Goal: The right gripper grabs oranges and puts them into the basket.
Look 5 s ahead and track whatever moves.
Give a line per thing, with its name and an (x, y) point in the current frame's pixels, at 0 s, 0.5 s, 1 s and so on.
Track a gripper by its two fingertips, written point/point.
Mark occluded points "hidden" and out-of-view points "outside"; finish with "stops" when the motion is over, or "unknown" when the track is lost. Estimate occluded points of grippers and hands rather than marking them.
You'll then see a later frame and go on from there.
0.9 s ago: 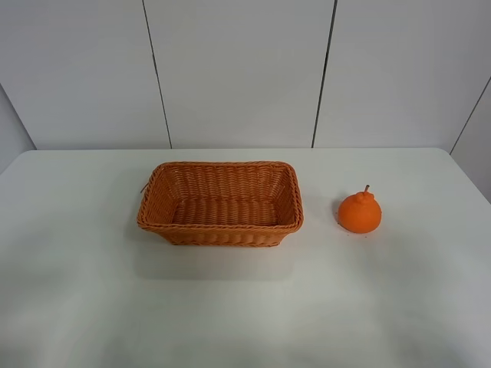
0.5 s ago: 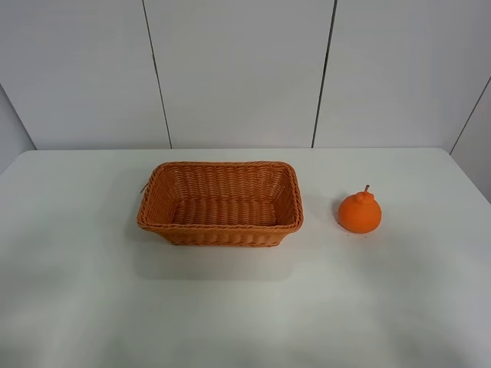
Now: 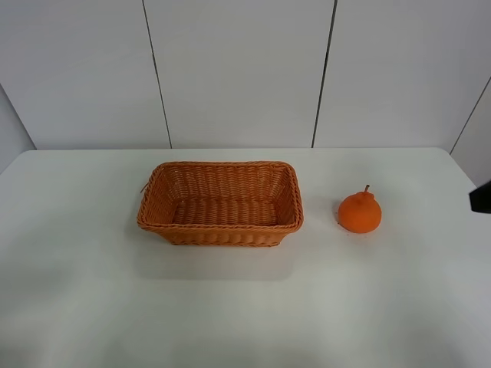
orange with a stem: (360, 212) (360, 212) (360, 212) (360, 212) (361, 213) (363, 214) (368, 163) (288, 139) (223, 177) (224, 191) (224, 199)
black right gripper: (473, 211)/(489, 210) (388, 183)/(446, 181) (351, 173)/(399, 170) (345, 197)/(390, 193) (346, 210)/(384, 204) (355, 212)/(380, 201) (360, 162)/(385, 150) (280, 139)/(302, 123) (216, 175)/(232, 161) (208, 177)/(240, 159) (247, 162)/(289, 146)

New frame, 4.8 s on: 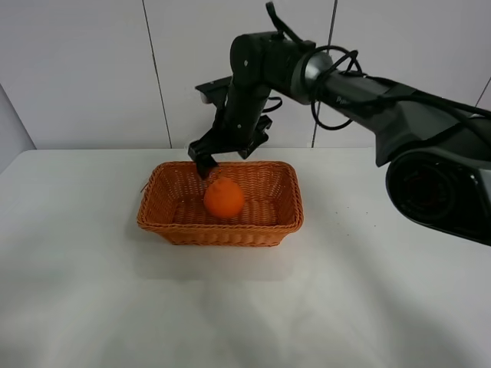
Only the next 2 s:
black right gripper: (203, 179)/(245, 158) (295, 144)/(338, 133) (353, 128)/(399, 123) (381, 152)/(434, 148) (437, 257)/(479, 255)

